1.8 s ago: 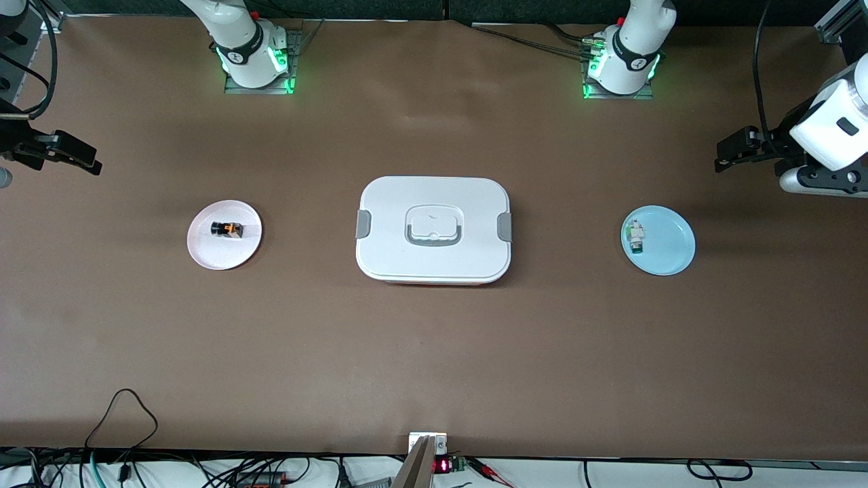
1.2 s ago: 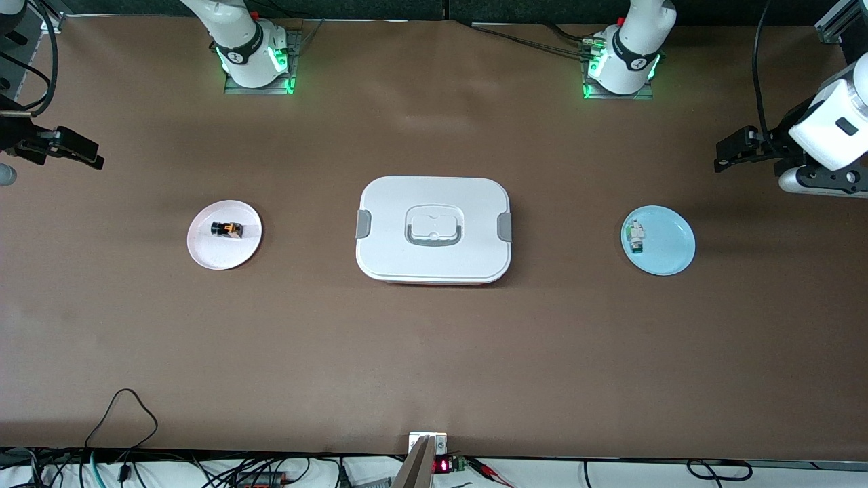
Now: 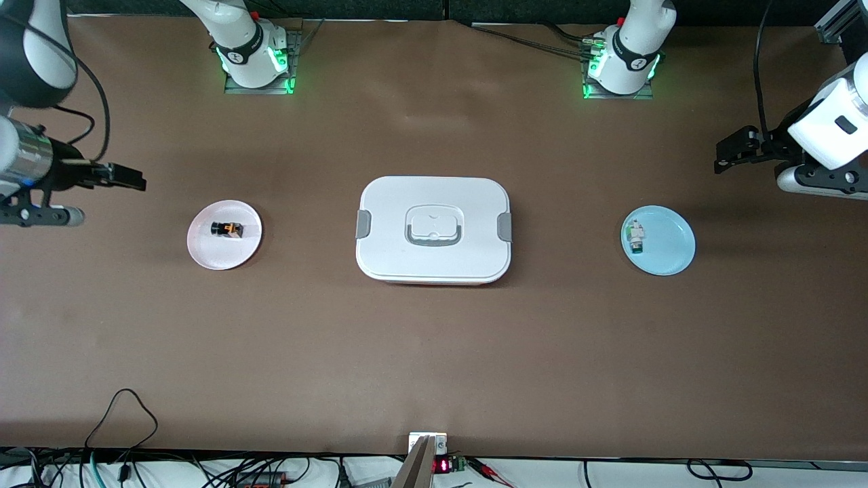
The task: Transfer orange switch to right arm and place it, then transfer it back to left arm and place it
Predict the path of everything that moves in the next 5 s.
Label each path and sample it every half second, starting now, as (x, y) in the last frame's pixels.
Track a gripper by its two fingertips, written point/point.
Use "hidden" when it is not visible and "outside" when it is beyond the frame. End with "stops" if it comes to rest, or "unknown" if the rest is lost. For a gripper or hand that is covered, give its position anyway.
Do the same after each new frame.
robot's right gripper: (95, 185)/(142, 187) (129, 211)/(171, 213) (152, 224)/(192, 226) (170, 228)/(208, 228) (181, 232)/(219, 231) (199, 231)/(236, 228) (206, 229)/(241, 227) (205, 228)/(240, 227) (208, 230)/(242, 229) (211, 231)/(237, 230) (207, 233)/(234, 231)

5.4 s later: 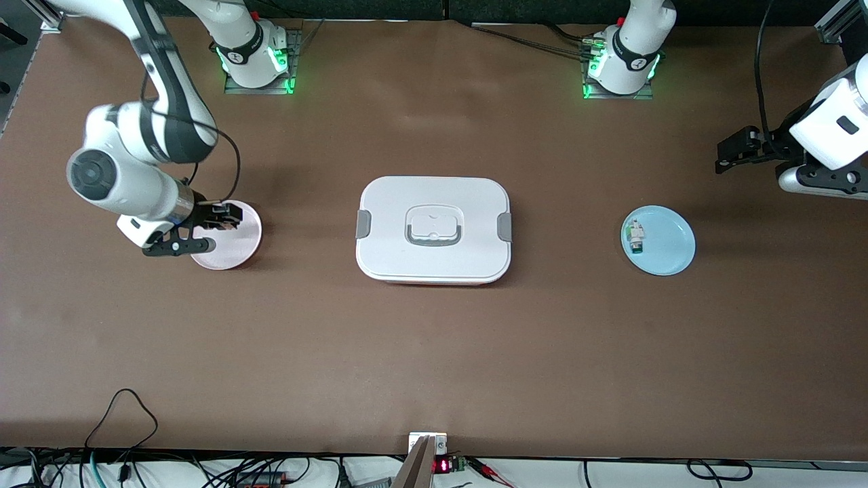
orange and black switch: (221, 218) (211, 208) (210, 198) (228, 189) (270, 180) (311, 171) (356, 173) (411, 170) (444, 167) (459, 168) (460, 168)
robot's left gripper: (718, 168)/(774, 174) (719, 168)/(774, 174) (719, 168)/(774, 174) (714, 167)/(770, 174) (652, 138)/(694, 153) (588, 132)/(609, 150) (552, 149)/(561, 158) (464, 167)/(474, 166) (445, 167)/(454, 166) (461, 156)/(468, 159) (460, 150)/(465, 153)
robot's right gripper: (206, 223)/(235, 221) (192, 207)/(225, 201) (194, 205)/(227, 193) (217, 203)/(247, 177) (263, 197)/(282, 157) (309, 197)/(320, 151) (366, 198)/(369, 151) (420, 192)/(419, 146) (473, 182)/(475, 137) (467, 189)/(470, 145) (466, 190)/(469, 145)

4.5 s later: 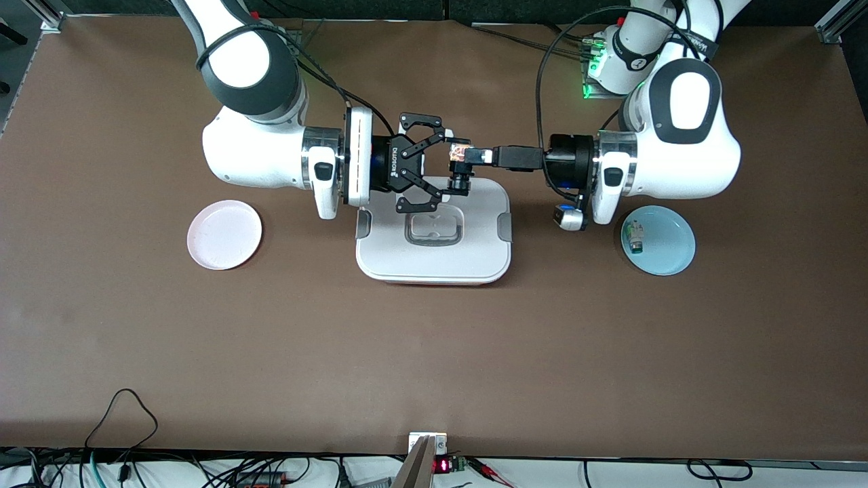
orange and black switch: (460, 168) (460, 168) (460, 168) (460, 168) (466, 166) (517, 177) (571, 190) (624, 204) (658, 227) (667, 240) (667, 242)
robot's left gripper: (463, 156)/(469, 159) (459, 150)/(465, 153) (457, 150)/(459, 151) (457, 150)/(459, 151) (461, 150)/(466, 152) (512, 142)/(520, 152) (590, 163)/(595, 177) (634, 193)/(636, 208) (674, 222)/(674, 236) (678, 235)/(679, 247) (670, 238)/(671, 250)
robot's right gripper: (467, 190)/(470, 145) (466, 190)/(469, 145) (466, 191)/(469, 146) (461, 197)/(465, 141) (440, 208)/(446, 150) (344, 240)/(355, 187) (250, 239)/(259, 193) (209, 221)/(231, 191) (189, 210)/(224, 194) (150, 188)/(197, 175) (45, 199)/(99, 199)

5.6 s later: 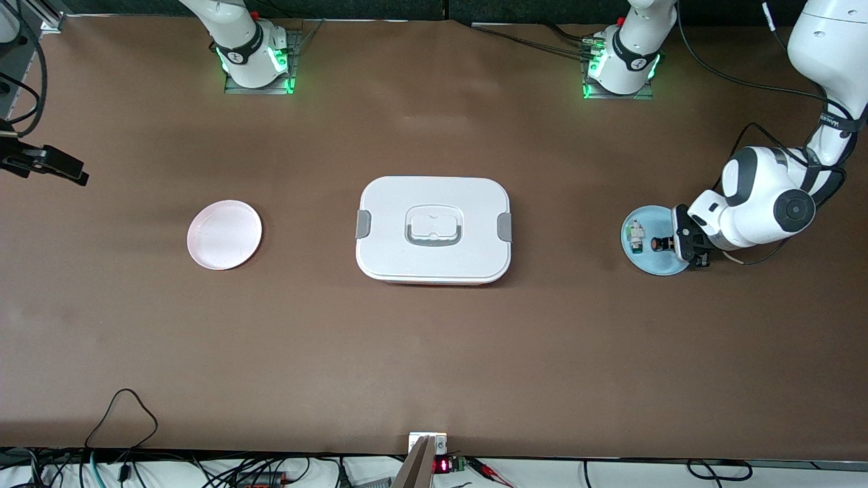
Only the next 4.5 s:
robot's left gripper: (677, 238)/(678, 250) (680, 235)/(683, 256) (689, 228)/(698, 264) (702, 213)/(722, 250) (721, 195)/(761, 221) (728, 175)/(779, 193) (716, 148)/(771, 160) (717, 145)/(773, 157) (716, 151)/(772, 161) (711, 161)/(768, 169)
robot's right gripper: (31, 173)/(83, 180) (47, 177)/(98, 184) (44, 173)/(96, 180) (49, 159)/(100, 165) (64, 165)/(116, 168) (55, 183)/(108, 187) (48, 182)/(101, 187) (33, 184)/(86, 191) (49, 191)/(102, 195) (44, 188)/(97, 193)

